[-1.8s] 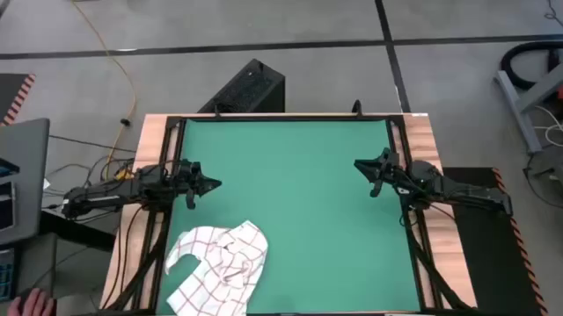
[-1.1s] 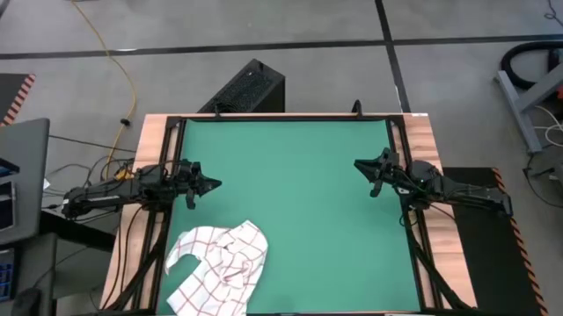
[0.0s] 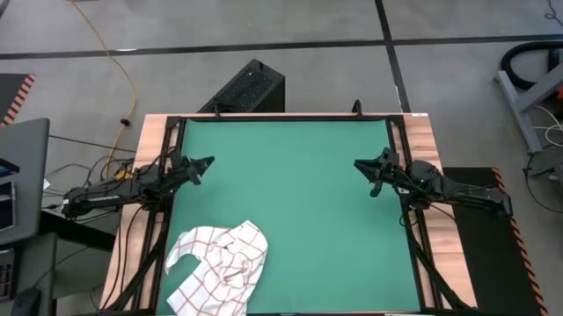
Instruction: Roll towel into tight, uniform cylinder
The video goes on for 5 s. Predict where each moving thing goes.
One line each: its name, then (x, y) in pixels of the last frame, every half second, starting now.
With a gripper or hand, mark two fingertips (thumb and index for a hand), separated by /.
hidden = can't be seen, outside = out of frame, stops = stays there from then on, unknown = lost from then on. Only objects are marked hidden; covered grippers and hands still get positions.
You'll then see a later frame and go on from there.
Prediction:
white towel with red checks: (221, 269) (221, 269) (221, 269) (221, 269) (221, 269) (221, 269) (221, 269) (221, 269) (221, 269) (222, 267) (226, 260)
robot's left gripper: (214, 157)/(214, 157) (213, 162)/(212, 162) (220, 175)/(219, 177) (210, 230)/(208, 235) (223, 241)/(219, 252) (230, 249)/(226, 260) (224, 245)/(220, 255) (226, 248)/(223, 254) (224, 250)/(223, 251) (225, 238)/(225, 238) (239, 203)/(239, 203)
robot's right gripper: (352, 164)/(353, 161) (361, 155)/(361, 152) (353, 165)/(353, 161) (331, 175)/(332, 166) (323, 185)/(324, 173) (322, 185)/(324, 173) (322, 185)/(324, 173) (322, 185)/(324, 173) (322, 185)/(324, 173) (322, 180)/(323, 168) (310, 176)/(312, 162)

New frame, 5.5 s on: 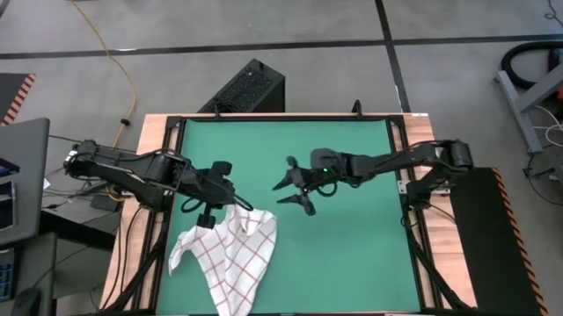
white towel with red checks: (230, 253) (235, 244) (236, 245) (236, 245) (237, 244) (238, 243) (240, 240) (242, 240) (244, 240) stops
robot's left gripper: (236, 201)/(236, 201) (244, 186)/(244, 186) (251, 188)/(251, 188) (255, 187)/(255, 187) (255, 187)/(255, 187) (259, 187)/(259, 187) (254, 185)/(254, 185) (243, 194)/(242, 200) (233, 201)/(234, 207) (228, 211)/(229, 217) (230, 219)/(231, 222)
robot's right gripper: (277, 202)/(272, 189) (274, 217)/(265, 206) (274, 220)/(264, 212) (264, 221)/(256, 212) (269, 214)/(263, 208) (269, 201)/(267, 199) (271, 196)/(271, 196) (291, 187)/(291, 187) stops

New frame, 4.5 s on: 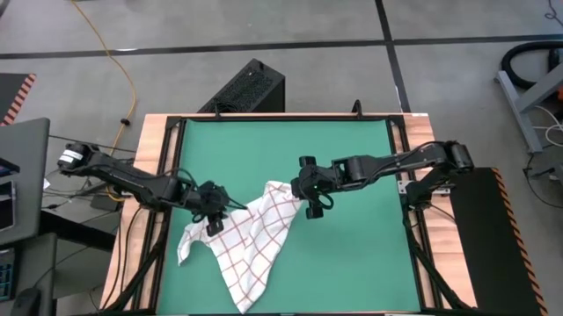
white towel with red checks: (245, 240) (247, 241) (251, 235) (254, 197) (259, 178) (261, 185) (265, 179) (270, 182) stops
robot's left gripper: (228, 211)/(229, 217) (230, 219)/(231, 222) (234, 221)/(234, 221) (238, 184)/(238, 184) (235, 188)/(235, 188) (227, 158)/(227, 158) (242, 173)/(242, 178) (261, 189)/(259, 198) (274, 209)/(270, 217) (273, 207)/(269, 215) (270, 204)/(267, 211)
robot's right gripper: (292, 192)/(292, 191) (292, 192)/(292, 191) (287, 184)/(287, 184) (300, 151)/(300, 151) (310, 137)/(310, 137) (309, 140)/(309, 139) (311, 142)/(311, 141) (313, 145)/(314, 144) stops

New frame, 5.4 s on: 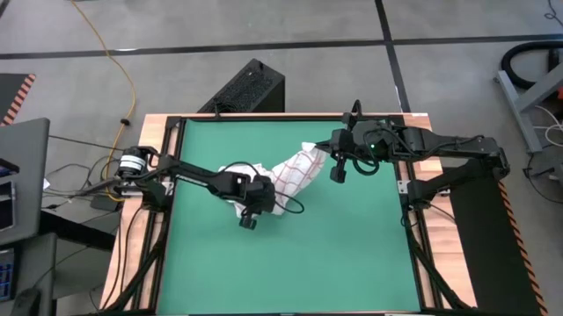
white towel with red checks: (271, 183) (274, 179) (274, 145) (284, 96) (296, 68) (300, 62) (302, 62) (297, 54) (292, 71) (290, 85) (287, 107)
hand on the left: outside outside outside outside outside outside (112, 291)/(80, 288) (109, 257)/(86, 258) outside outside outside
robot's left gripper: (267, 207)/(267, 207) (263, 194)/(263, 195) (235, 115)/(235, 115) (204, 33)/(204, 33) outside outside outside outside outside (208, 58)/(208, 58) (189, 92)/(189, 92)
robot's right gripper: (314, 146)/(314, 146) (314, 142)/(315, 141) (330, 89)/(331, 88) (365, 47)/(366, 47) (400, 9)/(401, 9) outside outside outside outside (346, 53)/(346, 52) (376, 95)/(376, 95)

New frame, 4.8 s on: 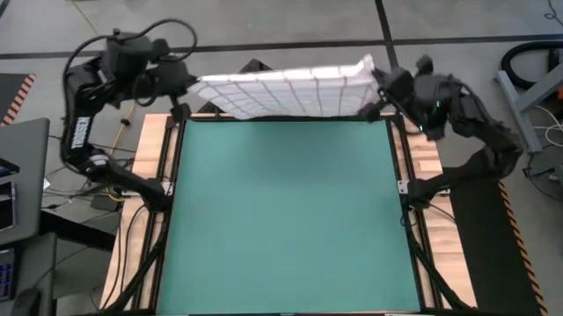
white towel with red checks: (292, 91) (280, 131) (289, 166) (289, 196) (289, 197) (291, 213) stops
robot's left gripper: (195, 77)/(195, 77) (188, 123)/(188, 123) (200, 199)/(200, 199) (203, 233)/(203, 233) (205, 239)/(204, 244) (214, 228)/(213, 237) (252, 188)/(251, 194) (266, 158)/(267, 162) (266, 154)/(267, 158) stops
robot's right gripper: (374, 71)/(375, 71) (359, 138)/(360, 138) (351, 212)/(351, 212) (355, 236)/(355, 235) (355, 244)/(357, 242) (359, 255)/(365, 248) (343, 187)/(351, 183) (333, 142)/(340, 137) (324, 142)/(330, 139) (325, 147)/(331, 143) (325, 150)/(330, 147)

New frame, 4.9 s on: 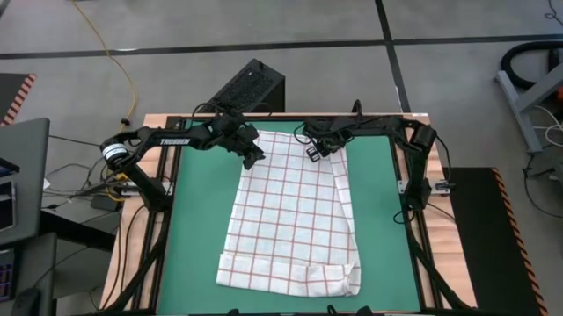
robot's left gripper: (265, 152)/(266, 156) (264, 151)/(266, 156) (263, 148)/(265, 153) (259, 153)/(259, 153) (255, 154)/(255, 154) (255, 154)/(255, 154) (254, 155)/(254, 155) (254, 155)/(254, 155) (261, 160)/(261, 160) (250, 181)/(250, 181) (238, 225)/(238, 225)
robot's right gripper: (324, 150)/(330, 147) (328, 149)/(328, 149) (326, 144)/(326, 144) (325, 147)/(325, 147) (328, 143)/(328, 142) (338, 139)/(338, 139) (348, 143)/(350, 143) (364, 142)/(367, 141) (345, 140)/(349, 136) (343, 146)/(347, 142) (344, 181)/(348, 178)

